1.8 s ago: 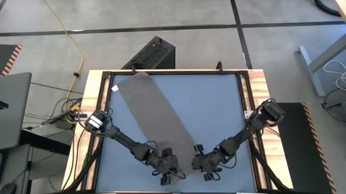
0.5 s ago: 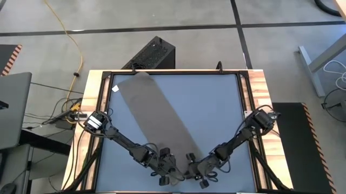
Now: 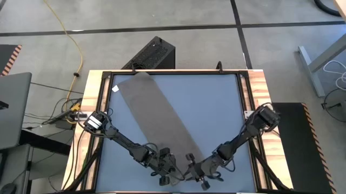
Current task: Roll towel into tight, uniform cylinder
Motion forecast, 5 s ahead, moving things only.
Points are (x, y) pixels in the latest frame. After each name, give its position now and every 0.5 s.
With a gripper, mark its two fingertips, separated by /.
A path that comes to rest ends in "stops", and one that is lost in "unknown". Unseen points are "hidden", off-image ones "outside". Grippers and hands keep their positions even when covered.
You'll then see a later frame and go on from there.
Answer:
robot's left gripper: (174, 169)/(174, 169) (174, 169)/(174, 169) (174, 169)/(174, 169) (174, 156)/(174, 156) (156, 125)/(156, 125) (149, 112)/(149, 112) (146, 108)/(146, 108) (143, 106)/(143, 106) (164, 145)/(164, 145) (173, 169)/(173, 170) (165, 174)/(164, 181)
robot's right gripper: (185, 181)/(183, 177) (185, 184)/(183, 179) (185, 170)/(184, 166) (177, 150)/(175, 146) (166, 112)/(167, 108) (169, 122)/(169, 119) (176, 131)/(175, 127) (183, 146)/(181, 143) (199, 161)/(196, 158) (204, 159)/(201, 156) (199, 157)/(195, 153)

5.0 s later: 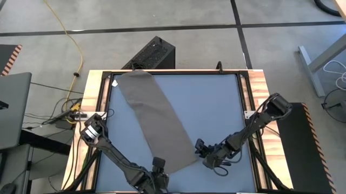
gray towel: (158, 123) (158, 123) (158, 123) (158, 125) (157, 126) (157, 128) stops
robot's left gripper: (165, 174)/(164, 181) (162, 173)/(161, 178) (160, 177)/(160, 177) (161, 192)/(161, 192) (159, 186)/(159, 186) outside (159, 189)/(159, 190) (154, 185)/(154, 186) (163, 181)/(163, 184) (177, 173)/(177, 180) (172, 177)/(173, 183)
robot's right gripper: (199, 157)/(195, 153) (197, 160)/(195, 157) (198, 163)/(197, 162) (200, 168)/(200, 168) (198, 166)/(198, 165) (199, 166)/(199, 166) (199, 166)/(199, 166) (199, 165)/(199, 165) stops

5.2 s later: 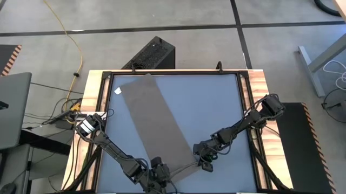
robot's left gripper: (171, 177)/(172, 182) (170, 179)/(171, 181) (168, 182)/(168, 182) (168, 185)/(168, 185) (168, 187)/(168, 187) (168, 186)/(168, 186) (168, 186)/(168, 186) (168, 186)/(168, 186) (167, 183)/(167, 183) (176, 184)/(176, 184) (173, 182)/(173, 182)
robot's right gripper: (198, 164)/(198, 164) (198, 165)/(198, 164) (199, 167)/(199, 165) (199, 167)/(199, 166) (200, 167)/(200, 166) (205, 178)/(203, 175) (200, 175)/(196, 169) (198, 171)/(194, 166) (198, 168)/(197, 166) stops

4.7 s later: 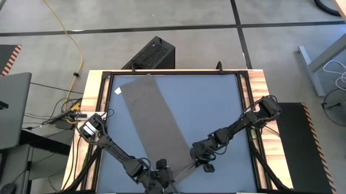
robot's left gripper: (175, 183)/(175, 183) (175, 182)/(175, 182) (174, 182)/(174, 182) (173, 184)/(173, 184) (175, 182)/(175, 182) (175, 185)/(174, 187) (172, 181)/(171, 189) (170, 181)/(170, 188) (170, 181)/(171, 188) (167, 187)/(167, 187) (167, 185)/(167, 186)
robot's right gripper: (198, 167)/(197, 167) (197, 166)/(197, 165) (198, 167)/(198, 167) (196, 163)/(196, 163) (195, 159)/(195, 159) (195, 158)/(195, 157) (194, 157)/(194, 156) (193, 156)/(193, 156) (193, 158)/(194, 157) (196, 160)/(197, 160) (199, 164)/(199, 164)

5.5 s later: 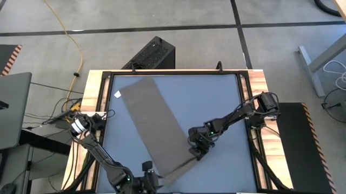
robot's left gripper: (164, 179)/(165, 186) (179, 178)/(179, 185) (177, 176)/(177, 183) (175, 178)/(175, 180) (174, 180)/(174, 180) (172, 178)/(172, 178) (174, 182)/(174, 182) (174, 181)/(174, 181) (174, 182)/(174, 182) (174, 180)/(175, 182) (171, 172)/(172, 177)
robot's right gripper: (197, 161)/(198, 161) (197, 161)/(197, 160) (197, 160)/(197, 160) (196, 160)/(197, 160) (196, 161)/(198, 158) (203, 151)/(204, 147) (206, 153)/(206, 146) (199, 176)/(196, 170) (194, 170)/(191, 165) (193, 167)/(192, 163) (195, 167)/(195, 165)

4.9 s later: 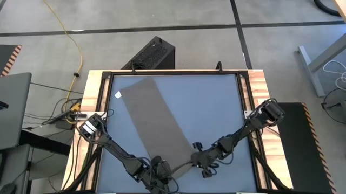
gray towel: (158, 130) (158, 130) (158, 130) (159, 131) (163, 133) stops
robot's left gripper: (172, 175)/(173, 180) (176, 174)/(177, 180) (173, 178)/(174, 184) (172, 178)/(174, 184) (173, 181)/(173, 181) (173, 187)/(173, 187) (174, 186)/(174, 186) stops
robot's right gripper: (195, 167)/(195, 165) (195, 163)/(195, 162) (193, 161)/(193, 159) (194, 162)/(194, 160) (200, 169)/(200, 168) (200, 171)/(200, 168) (202, 164)/(201, 159) (205, 173)/(202, 166) (203, 179)/(200, 172) (201, 172)/(198, 166) (198, 170)/(197, 168)

